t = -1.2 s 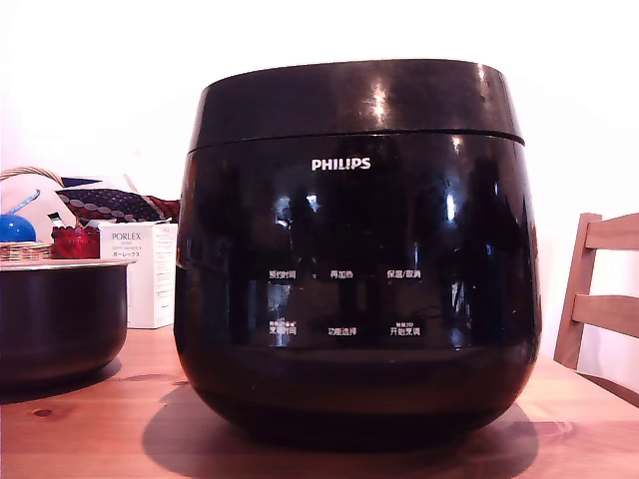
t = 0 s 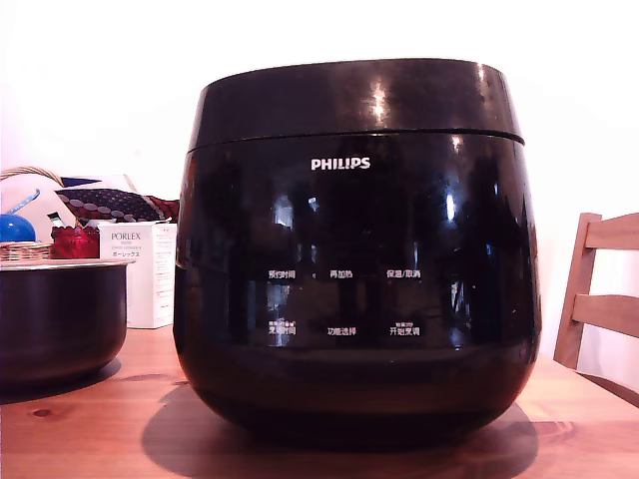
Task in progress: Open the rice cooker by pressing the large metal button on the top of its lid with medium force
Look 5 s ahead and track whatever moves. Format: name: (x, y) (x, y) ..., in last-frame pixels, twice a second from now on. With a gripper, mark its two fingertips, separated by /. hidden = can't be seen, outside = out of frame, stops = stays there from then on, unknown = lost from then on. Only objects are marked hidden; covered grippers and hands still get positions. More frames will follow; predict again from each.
black rice cooker lid: (356, 99) (356, 99) (356, 99) (356, 99) (356, 99) (356, 99) (356, 99) (356, 99) (356, 99) (356, 95) (357, 82)
black robot gripper: outside outside outside outside outside (355, 44)/(351, 50) (362, 65)/(357, 69) (367, 68)/(361, 72) (371, 72)/(365, 76) (362, 60)/(357, 65) outside

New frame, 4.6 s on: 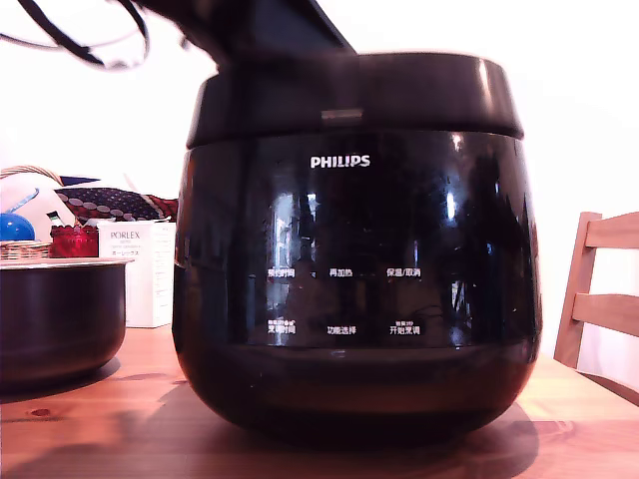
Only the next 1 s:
black rice cooker lid: (355, 94) (357, 80) (359, 66)

